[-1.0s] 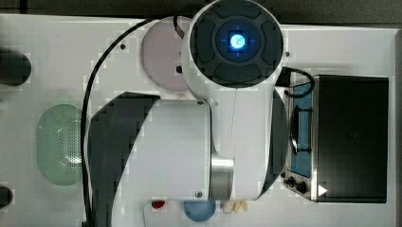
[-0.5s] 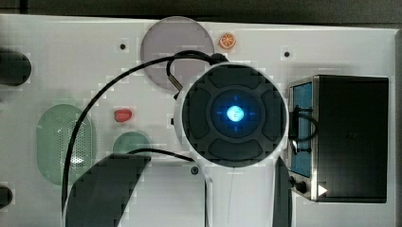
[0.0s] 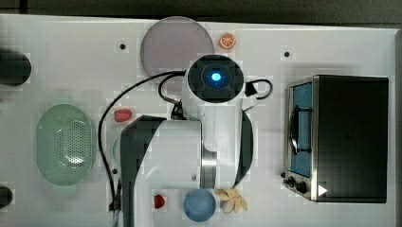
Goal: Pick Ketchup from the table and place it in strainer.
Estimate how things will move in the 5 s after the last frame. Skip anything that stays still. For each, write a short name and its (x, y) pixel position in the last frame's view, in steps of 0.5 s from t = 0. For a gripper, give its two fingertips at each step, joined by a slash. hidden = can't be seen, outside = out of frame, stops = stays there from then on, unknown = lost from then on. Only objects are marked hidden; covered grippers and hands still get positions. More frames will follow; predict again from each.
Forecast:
red ketchup bottle: hidden (183, 129) (183, 129) (183, 129) hidden hidden hidden (131, 127) (73, 144) (51, 142) (71, 139)
gripper: (220, 133)/(186, 122) (216, 129)/(185, 130) (211, 125)/(182, 128) (208, 134)/(183, 137) (203, 136)/(184, 138) (209, 139)/(189, 141) (204, 119)/(178, 121) (147, 131)/(120, 134) (83, 149)/(59, 152) (61, 155)/(35, 155) (78, 153)/(48, 148)

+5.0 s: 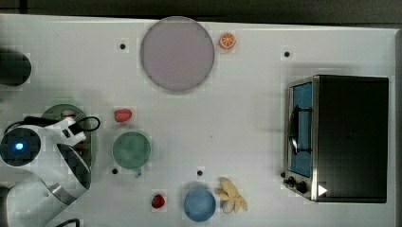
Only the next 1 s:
gripper: (78, 151)/(47, 147) (92, 121)/(56, 111) (180, 107)/(148, 80)

